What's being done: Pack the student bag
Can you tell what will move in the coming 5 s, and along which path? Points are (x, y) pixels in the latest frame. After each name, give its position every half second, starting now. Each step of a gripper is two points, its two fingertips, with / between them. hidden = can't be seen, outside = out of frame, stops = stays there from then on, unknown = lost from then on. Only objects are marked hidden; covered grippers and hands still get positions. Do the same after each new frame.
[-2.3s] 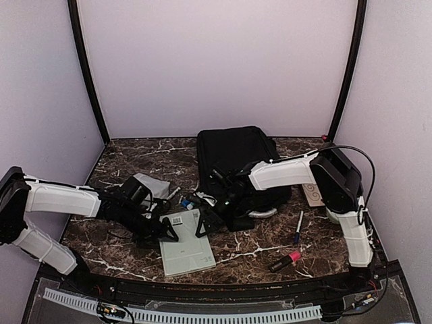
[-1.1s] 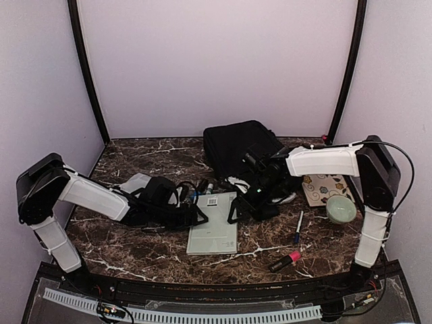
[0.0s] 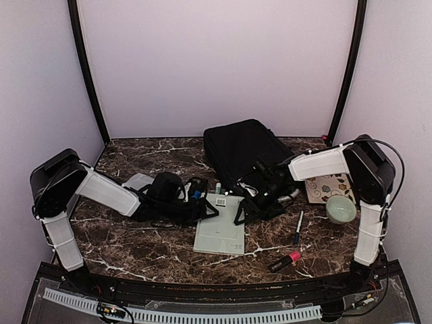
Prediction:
pale wrapped notebook: (221, 224) (218, 224) (211, 216) (212, 168) (222, 144) (226, 140) (228, 135) (230, 131) (233, 130) (234, 127) (261, 128)
left gripper: (219, 213)/(209, 217) (208, 222)/(201, 225) (197, 216)/(195, 219) (196, 172)/(194, 173) (206, 150)/(202, 151) (209, 144)/(206, 146) (210, 139)/(207, 141) (211, 135)/(208, 137) (214, 134)/(210, 136) (214, 132)/(209, 137) (231, 136)/(225, 141)
right gripper: (236, 223)/(243, 222) (235, 219)/(243, 218) (240, 193)/(249, 196) (253, 139)/(262, 143) (248, 129)/(256, 131) (245, 136)/(253, 137) (246, 142)/(253, 141) (246, 147)/(253, 146) (247, 149)/(252, 148) (247, 143)/(251, 144) (271, 143)/(275, 144)

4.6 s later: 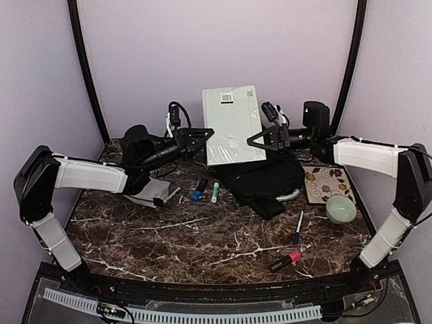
pale wrapped notebook: (234, 126) (272, 129) (302, 136) (310, 143) (308, 144) (305, 128) (295, 153) (284, 189) (278, 195) (269, 192) (257, 185)
black backpack: (252, 164) (252, 164) (252, 164) (252, 164) (252, 165) (248, 169) (243, 168) (243, 167) (243, 167) stops
left gripper: (214, 132)/(209, 138) (238, 138)/(232, 142) (259, 165)/(252, 170) (277, 195)/(269, 201) (281, 201)/(276, 204) (271, 180)/(268, 182) (259, 165)/(256, 167) (257, 155)/(254, 157) stops
right gripper: (247, 141)/(250, 142) (281, 144)/(284, 144) (306, 151)/(310, 152) (314, 158)/(317, 158) (313, 159)/(316, 159) (314, 142)/(317, 143) (307, 163)/(310, 165) (298, 195)/(301, 197) (292, 198)/(295, 200) (281, 194)/(284, 196) (269, 185)/(272, 187)

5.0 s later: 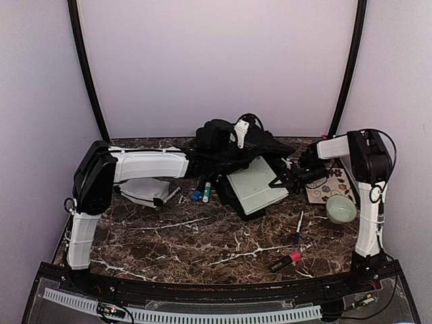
pale wrapped notebook: (257, 185) (255, 185) (257, 178) (263, 177) (261, 182) (259, 187) (259, 187) (259, 187) (259, 187) (257, 180) (255, 171)
black backpack: (246, 168) (247, 169) (250, 170) (257, 174) (258, 178) stops
left gripper: (257, 151)/(254, 153) (258, 154)/(255, 156) (256, 154)/(253, 156) (253, 155)/(251, 157) (250, 156)/(248, 158) (247, 159)/(244, 161) stops
right gripper: (269, 185)/(272, 187) (267, 184)/(270, 186) (264, 173)/(268, 176) (270, 177)/(274, 180) (280, 192)/(285, 195) (282, 200)/(289, 204) (276, 200)/(283, 205) (267, 202)/(274, 206) (265, 204)/(272, 207) (262, 199)/(269, 202) (260, 192)/(266, 196)

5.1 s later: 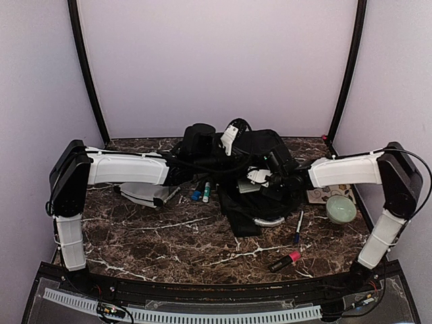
white zippered pouch: (144, 189) (144, 189) (144, 189) (144, 189) (144, 189) (144, 189) (144, 189) (145, 188) (148, 182) (156, 169) (168, 196)
left gripper: (244, 160)/(242, 162) (244, 163)/(242, 165) (243, 173)/(240, 175) (242, 183)/(236, 188) (226, 183)/(218, 188) (179, 182)/(169, 189) (145, 188)/(133, 197) (142, 192)/(132, 205) (142, 183)/(139, 186) (156, 158)/(153, 160) (169, 188)/(166, 190)
right gripper: (261, 192)/(267, 196) (273, 200)/(280, 205) (275, 206)/(283, 211) (274, 202)/(282, 207) (270, 189)/(278, 192) (265, 191)/(274, 193) (266, 195)/(275, 197) (267, 195)/(275, 197) (266, 193)/(275, 195) (265, 174)/(273, 176) (264, 172)/(272, 174)

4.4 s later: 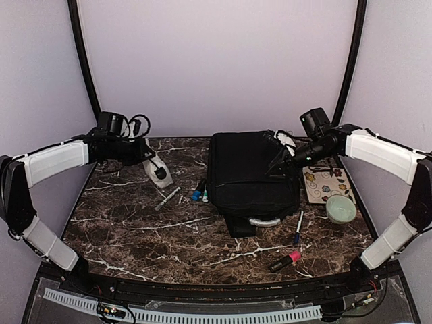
white zippered pouch: (155, 165) (167, 193) (179, 220) (187, 237) (192, 243) (196, 248) (195, 248) (188, 246) (200, 213) (266, 160) (316, 137)
left gripper: (155, 155)/(152, 157) (167, 184)/(164, 186) (180, 214)/(176, 216) (184, 220)/(179, 223) (176, 197)/(169, 201) (169, 175)/(159, 181) (170, 172)/(160, 179) (168, 172)/(159, 179) (171, 167)/(161, 174) (203, 174)/(192, 180) (247, 200)/(238, 205)
right gripper: (265, 174)/(273, 176) (264, 172)/(273, 174) (264, 170)/(272, 172) (256, 184)/(264, 185) (239, 224)/(248, 222) (224, 260)/(232, 257) (216, 263)/(225, 260) (204, 259)/(212, 257) (206, 210)/(210, 211) (272, 152)/(275, 154) (317, 132)/(320, 134)

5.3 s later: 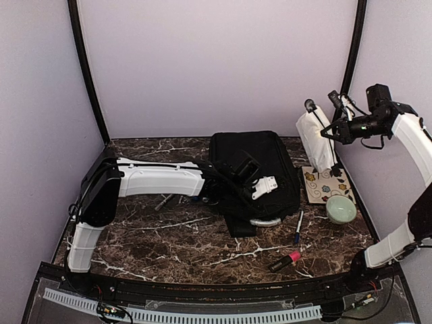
white zippered pouch: (317, 138) (318, 141) (312, 152) (294, 172) (278, 185) (262, 184) (246, 179) (245, 184) (244, 180) stops
left gripper: (265, 211)/(256, 215) (265, 208)/(260, 211) (270, 184)/(267, 187) (267, 161)/(264, 164) (260, 153)/(257, 156) (254, 143)/(252, 146) (250, 138)/(247, 141) (249, 137)/(246, 140) (247, 137)/(244, 140) (247, 138)/(244, 141) (249, 143)/(246, 146)
right gripper: (321, 133)/(323, 135) (323, 135)/(325, 136) (316, 147)/(319, 149) (300, 167)/(303, 169) (282, 179)/(285, 181) (269, 181)/(273, 182) (264, 176)/(268, 177) (257, 185)/(261, 186) (251, 187)/(255, 188) (247, 187)/(252, 188) (244, 202)/(253, 202)

